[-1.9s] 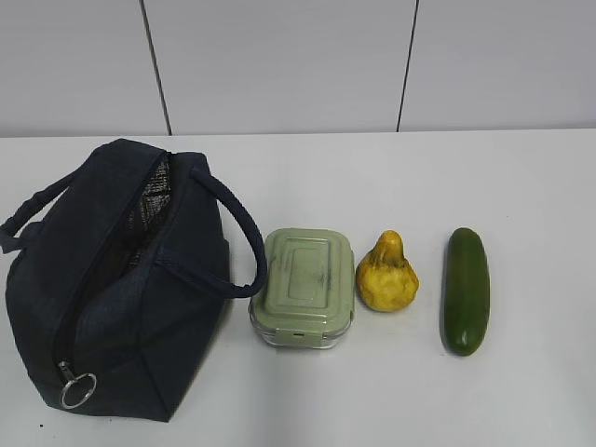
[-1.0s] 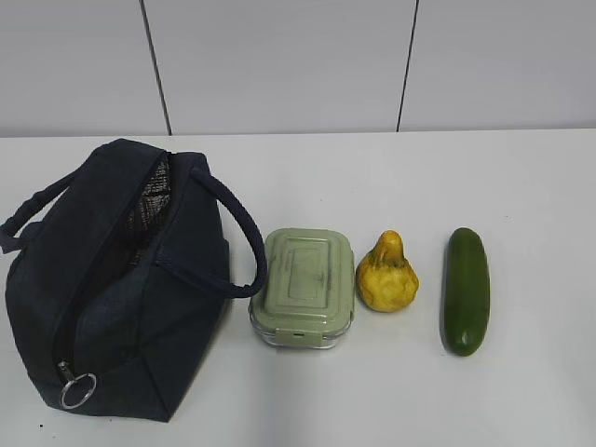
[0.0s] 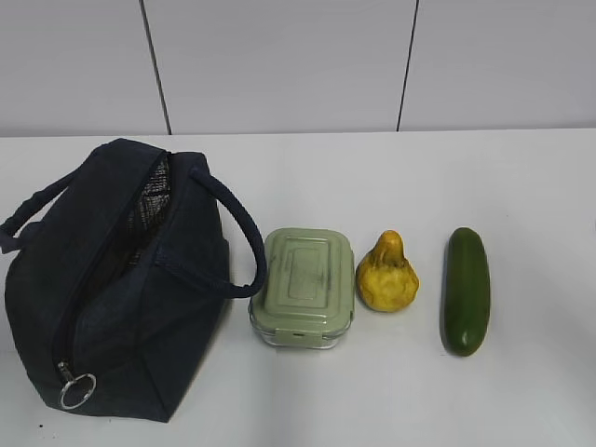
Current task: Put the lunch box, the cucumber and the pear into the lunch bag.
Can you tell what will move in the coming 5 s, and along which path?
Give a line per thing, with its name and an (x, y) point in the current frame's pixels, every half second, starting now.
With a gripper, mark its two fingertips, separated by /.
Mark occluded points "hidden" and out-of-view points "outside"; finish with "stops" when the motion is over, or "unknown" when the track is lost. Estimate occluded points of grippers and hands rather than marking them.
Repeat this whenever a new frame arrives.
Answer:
green cucumber: (467, 291) (467, 291) (467, 291) (467, 291) (467, 291) (467, 291) (447, 247) (343, 144) (141, 149) (154, 219) hidden
robot's left gripper: outside outside/(24, 261) (42, 274)/(44, 274) (43, 272)/(44, 272) (44, 267)/(44, 267) stops
robot's right gripper: outside (553, 219)/outside (521, 233)/(573, 224) (478, 201)/(528, 200) (463, 218)/(510, 224) (443, 253)/(488, 260) (447, 255)/(477, 258) (308, 48)/(334, 63) (108, 97)/(144, 102) (104, 140)/(160, 141) (290, 98)/(334, 97)

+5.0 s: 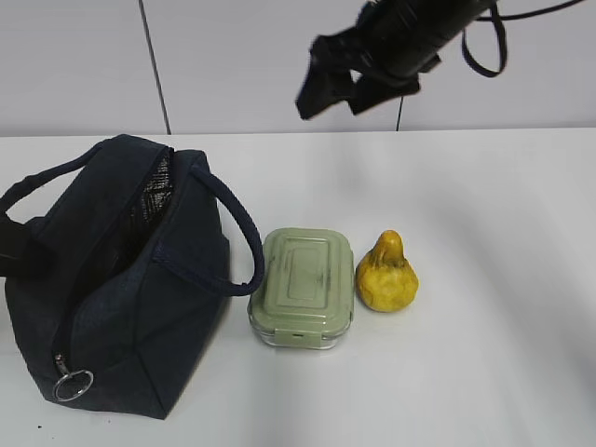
green lunch box: (302, 288) (302, 288) (301, 287) (299, 285) (299, 285) (299, 285) (299, 285) (299, 285) (298, 285) (313, 242) (340, 171)
yellow pear: (387, 276) (387, 276) (295, 211) (180, 130) (141, 199) hidden hidden hidden hidden hidden hidden
robot's right gripper: (306, 110)/(350, 107) (367, 232)/(408, 223) (384, 237)/(393, 235) (220, 72)/(229, 72) (158, 184)/(168, 181) (161, 150)/(204, 145) (342, 198)/(376, 203) (332, 256)/(365, 266) (316, 256)/(347, 269) (315, 268)/(330, 277) (360, 160)/(377, 166)

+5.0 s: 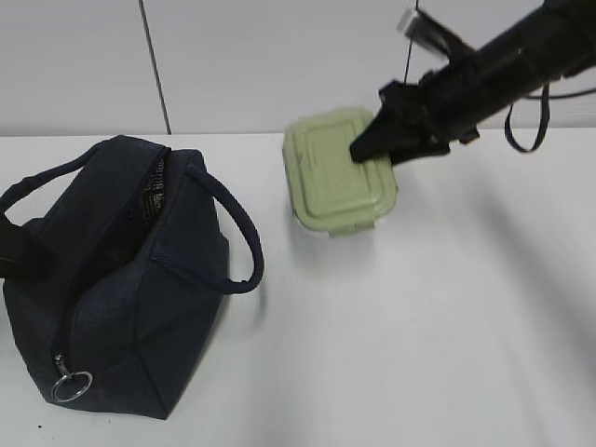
navy lunch bag: (118, 278) (119, 278) (136, 272) (129, 281) (128, 283) (128, 284) (128, 284) (128, 284) (129, 283) (149, 278) (219, 256)
green lunch box: (340, 171) (141, 134) (189, 207) (140, 256) (155, 262) (162, 264) (161, 264) (161, 265) (160, 265) (173, 259) (230, 242)
robot's left gripper: (42, 268)/(42, 268) (44, 264)/(44, 264) (50, 256)/(50, 256) (50, 255)/(50, 255) (50, 257)/(50, 257) (50, 259)/(50, 259) (48, 260)/(48, 260) (48, 258)/(48, 258) (49, 257)/(49, 257) (56, 255)/(56, 255) (174, 229)/(174, 229)
robot's right gripper: (360, 160)/(377, 166) (174, 93)/(200, 103) (208, 182)/(233, 182) (154, 228)/(180, 231) (142, 234)/(176, 233) (166, 135)/(203, 131) (226, 197)/(260, 189) (219, 238)/(255, 233) (212, 261)/(228, 259) (220, 235)/(220, 235) (272, 143)/(273, 143)

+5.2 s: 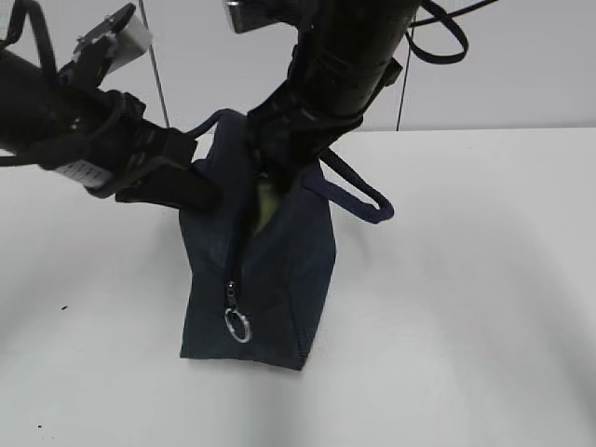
navy lunch bag: (258, 243) (254, 249) (249, 248) stops
robot's left gripper: (212, 203)/(212, 203) (216, 217)/(216, 217) (182, 186)/(203, 185) (115, 110)/(139, 112) (65, 237)/(90, 252) (64, 243)/(86, 256) (65, 243)/(84, 254) stops
robot's right gripper: (301, 155)/(301, 155) (293, 204)/(294, 203) (281, 166)/(322, 148) (289, 210)/(331, 184) (276, 294)/(309, 255) (248, 344)/(274, 308) (251, 364)/(275, 324) (272, 370)/(299, 328) (211, 386)/(239, 350) (197, 361)/(222, 335) (191, 359)/(216, 335)

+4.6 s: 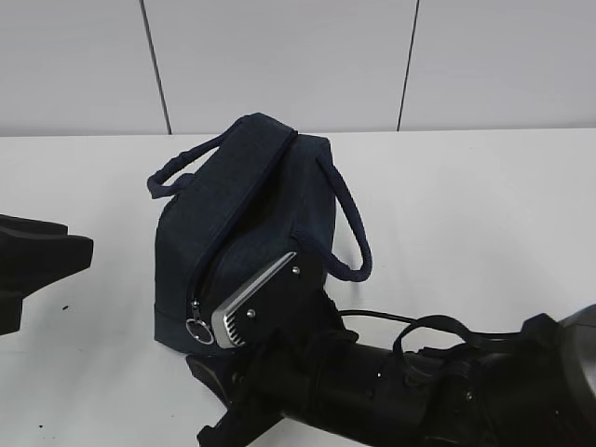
robot's left gripper: (65, 242)/(83, 253) (65, 242)/(83, 252) (65, 242)/(83, 252) (65, 242)/(83, 252) (65, 241)/(84, 251) (66, 239)/(84, 248) (66, 234)/(84, 242) (101, 298)/(116, 311) (141, 289)/(153, 308) (172, 290)/(176, 295) (174, 298)/(174, 299)
robot's right gripper: (197, 360)/(223, 335) (185, 349)/(208, 328) (185, 345)/(201, 330) (190, 346)/(201, 336) (195, 342)/(201, 336) (200, 338)/(201, 337) (201, 313)/(201, 312) (176, 258)/(176, 257) (174, 248)/(175, 248) (175, 249)/(176, 248) (201, 186)/(202, 186)

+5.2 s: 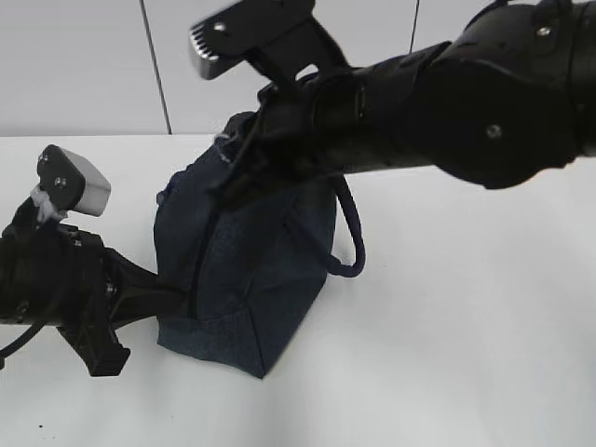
navy lunch bag: (246, 248) (244, 255) (244, 258) (244, 259) (234, 260) (228, 261) (226, 262) (230, 254) stops
robot's left gripper: (176, 302)/(176, 303) (164, 310)/(164, 311) (136, 276)/(146, 289) (115, 106)/(139, 121) (262, 124)/(283, 135) (245, 137)/(264, 148) (250, 152)/(260, 158) (250, 138)/(251, 139) (245, 137)/(254, 143) (179, 189)/(203, 205) (89, 222)/(110, 232)
robot's right gripper: (235, 151)/(235, 151) (317, 104)/(317, 104) (350, 127)/(350, 127) (351, 129)/(351, 129) (336, 135)/(336, 134) (335, 135)/(335, 135) (334, 135)/(335, 135) (359, 155)/(359, 155) (362, 172)/(375, 170) (351, 161)/(393, 154) (392, 181)/(439, 174)

